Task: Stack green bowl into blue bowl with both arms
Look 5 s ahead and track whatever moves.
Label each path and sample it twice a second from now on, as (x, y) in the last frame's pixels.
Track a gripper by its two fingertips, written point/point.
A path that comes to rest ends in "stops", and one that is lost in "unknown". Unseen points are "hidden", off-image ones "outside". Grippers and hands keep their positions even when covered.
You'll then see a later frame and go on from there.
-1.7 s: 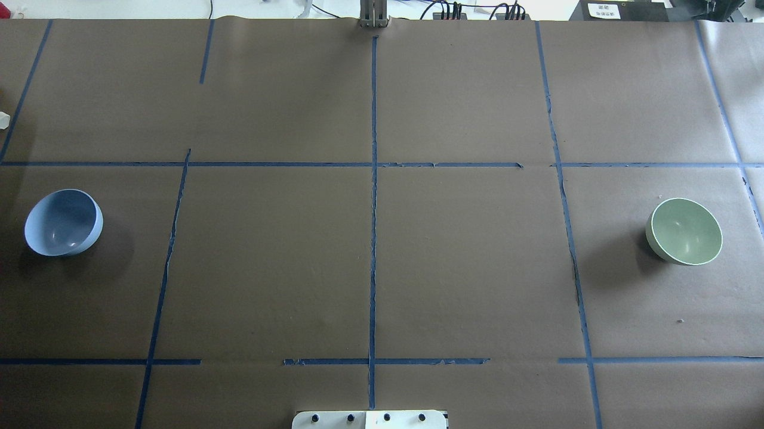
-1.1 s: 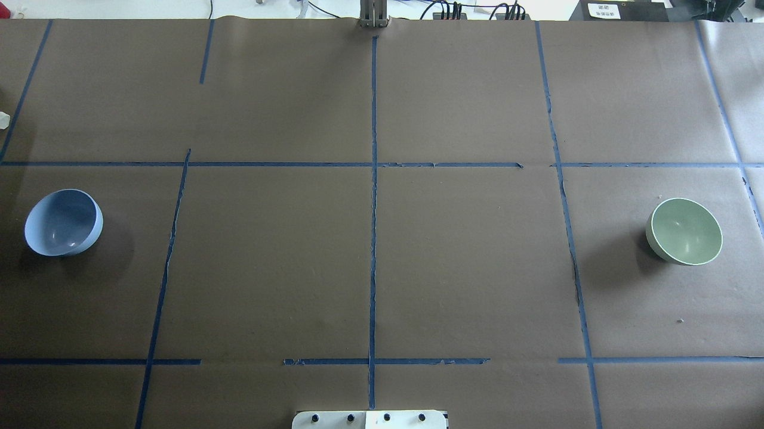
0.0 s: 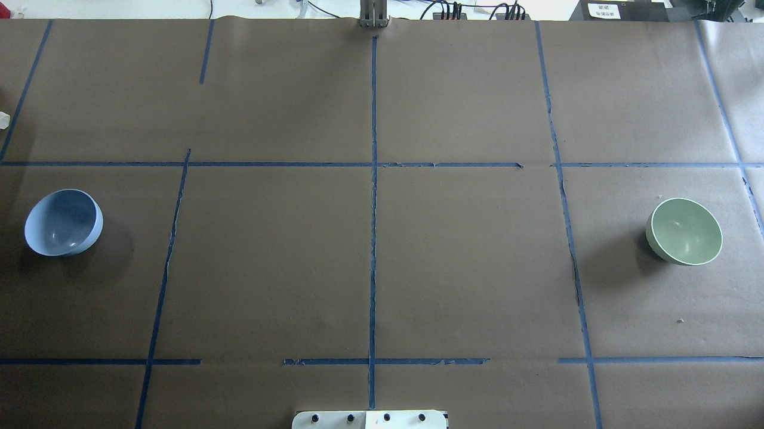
blue bowl: (63, 223) (63, 223) (63, 223) (63, 223) (63, 223) (67, 222) (84, 215) (133, 193) (262, 192) (337, 204) (368, 211)
robot's left gripper: outside outside outside outside/(26, 196) (11, 214)/(50, 214) (32, 218)/(51, 218) (57, 226)/(58, 226) (106, 202)/(107, 201) (241, 201)/(243, 200) (308, 219)/(310, 218) (339, 223)/(341, 223)

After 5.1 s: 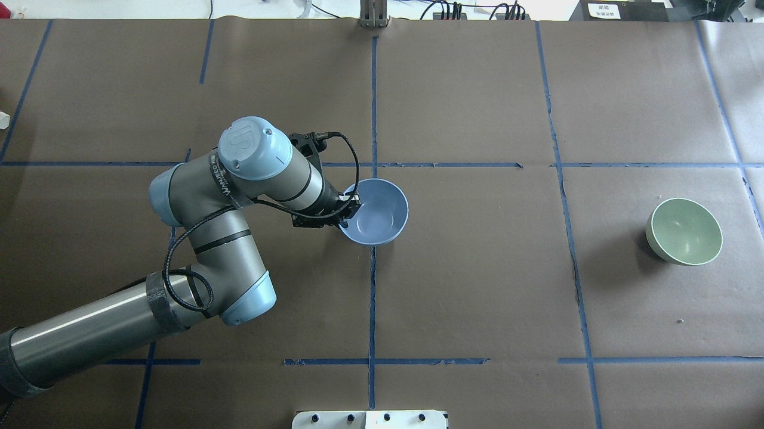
green bowl: (684, 231) (684, 231) (684, 231) (684, 231) (684, 231) (684, 231) (684, 231) (682, 235) (636, 184) (537, 140) (417, 154)
robot's left gripper: (342, 224)/(344, 224) (338, 229)/(355, 225) (292, 201)/(335, 183) (209, 192)/(259, 177) (140, 193)/(194, 180) (131, 193)/(186, 179) (132, 195)/(188, 181) (135, 195)/(190, 182) (136, 190)/(191, 178) (109, 181)/(163, 181) (91, 184)/(145, 189)
robot's right gripper: outside outside outside outside (755, 210)/outside (709, 226)/(747, 232) (693, 239)/(729, 244) (699, 241)/(709, 243) (669, 204)/(671, 204) (551, 153)/(552, 154) (440, 173)/(442, 174)

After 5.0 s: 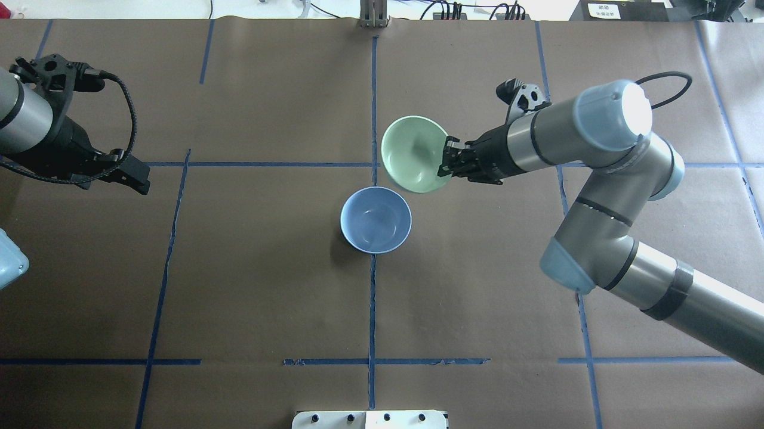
green bowl: (417, 154) (392, 183) (379, 203) (376, 216) stops
robot's left gripper: (91, 184)/(145, 189) (47, 178)/(104, 180) (20, 168)/(78, 172) (10, 167)/(69, 170) outside/(14, 161) outside outside outside outside outside outside
robot's right gripper: (440, 173)/(442, 174) (410, 205)/(411, 206) (403, 212)/(409, 214) (403, 197)/(441, 213) (458, 167)/(503, 176) (600, 128)/(646, 121) (752, 140)/outside outside outside outside outside

